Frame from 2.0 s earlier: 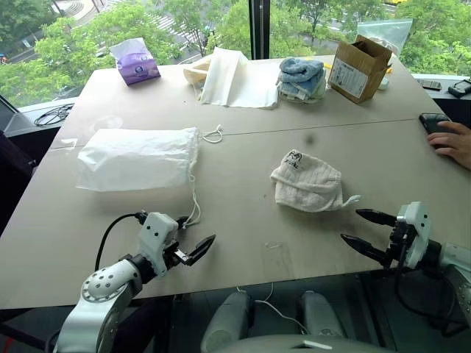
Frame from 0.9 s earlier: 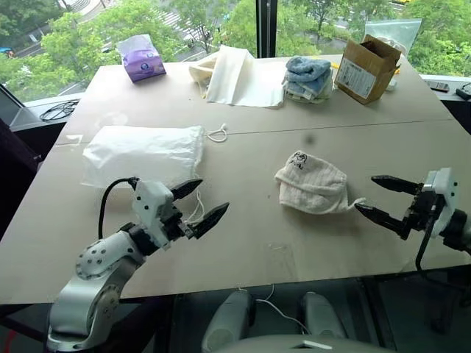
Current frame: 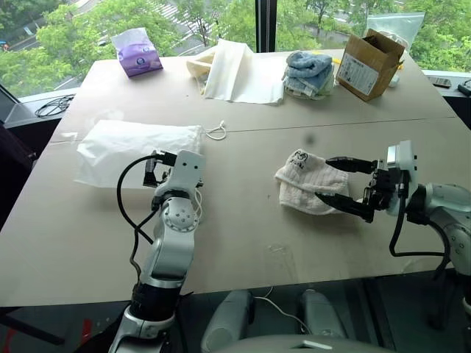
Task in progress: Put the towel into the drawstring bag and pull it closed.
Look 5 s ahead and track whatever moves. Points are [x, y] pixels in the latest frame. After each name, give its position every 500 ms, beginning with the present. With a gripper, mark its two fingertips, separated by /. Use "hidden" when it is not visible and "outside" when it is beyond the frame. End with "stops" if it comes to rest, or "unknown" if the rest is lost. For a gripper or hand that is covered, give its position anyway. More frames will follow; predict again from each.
white drawstring bag: [138, 154] [132, 148] [171, 138] [200, 133] [221, 133] [230, 133] [241, 136] [229, 128] [248, 137] [243, 121] [234, 101]
cream towel with black embroidery: [312, 184] [312, 184] [312, 183] [310, 181] [313, 179] [304, 192] [278, 187] [273, 166] [286, 200] [279, 180] [269, 153]
left gripper: [175, 157]/[199, 162] [171, 165]/[175, 166] [185, 157]/[188, 158] [195, 127]/[199, 129] [210, 110]/[213, 113] [221, 114]/[223, 117] [243, 132]/[245, 135] [252, 144]/[255, 147] [248, 133]/[250, 136] [258, 144]/[260, 147] [266, 153]/[268, 156]
right gripper: [325, 161]/[314, 193] [326, 162]/[313, 193] [315, 163]/[303, 192] [313, 172]/[304, 195] [317, 177]/[313, 187] [313, 192]/[310, 197] [285, 186]/[282, 191] [276, 165]/[274, 170] [297, 199]/[294, 204] [285, 178]/[282, 183] [268, 156]/[266, 160]

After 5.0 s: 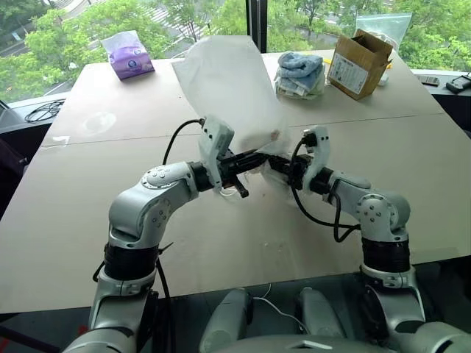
white drawstring bag: [234, 101] [248, 130] [247, 89] [258, 122] [267, 139] [271, 144] [272, 140] [277, 140] [277, 140] [275, 140] [273, 138]
cream towel with black embroidery: [269, 153] [271, 160] [275, 129] [277, 137] [279, 152] [279, 153] [277, 144] [281, 145] [279, 145] [278, 145] [275, 145]
left gripper: [266, 153]/[268, 156] [266, 129]/[269, 132] [272, 138]/[274, 141] [277, 142]/[279, 145] [274, 145]/[276, 147] [275, 147]/[277, 150] [280, 152]/[282, 154] [273, 140]/[276, 142] [271, 138]/[273, 140] [269, 138]/[271, 140] [243, 144]/[256, 151]
right gripper: [268, 156]/[266, 160] [268, 162]/[265, 165] [283, 133]/[280, 136] [280, 140]/[277, 143] [281, 165]/[265, 171] [282, 165]/[266, 171] [288, 146]/[274, 152] [304, 158]/[285, 166] [325, 162]/[306, 172] [329, 156]/[321, 160] [330, 154]/[325, 157]

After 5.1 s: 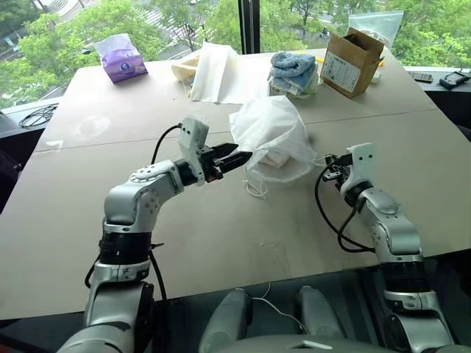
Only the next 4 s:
white drawstring bag: [272, 138] [273, 140] [271, 140] [271, 140] [269, 140] [268, 130] [265, 126] [262, 133] [259, 136]
cream towel with black embroidery: [274, 145] [275, 145] [273, 145] [273, 145] [271, 146] [270, 135] [267, 131] [264, 137] [261, 140]
left gripper: [238, 146]/[253, 153] [238, 184]/[248, 199] [243, 172]/[256, 185] [245, 172]/[258, 185] [244, 173]/[247, 177] [172, 145]/[175, 146] [146, 138]/[149, 139] [156, 148]/[160, 149] [194, 148]/[199, 152]
right gripper: [330, 154]/[325, 157] [325, 153]/[321, 155] [323, 153]/[319, 155] [323, 154]/[319, 156] [321, 154]/[317, 157] [366, 147]/[362, 149] [385, 146]/[381, 148] [368, 153]/[364, 155] [347, 163]/[333, 165]

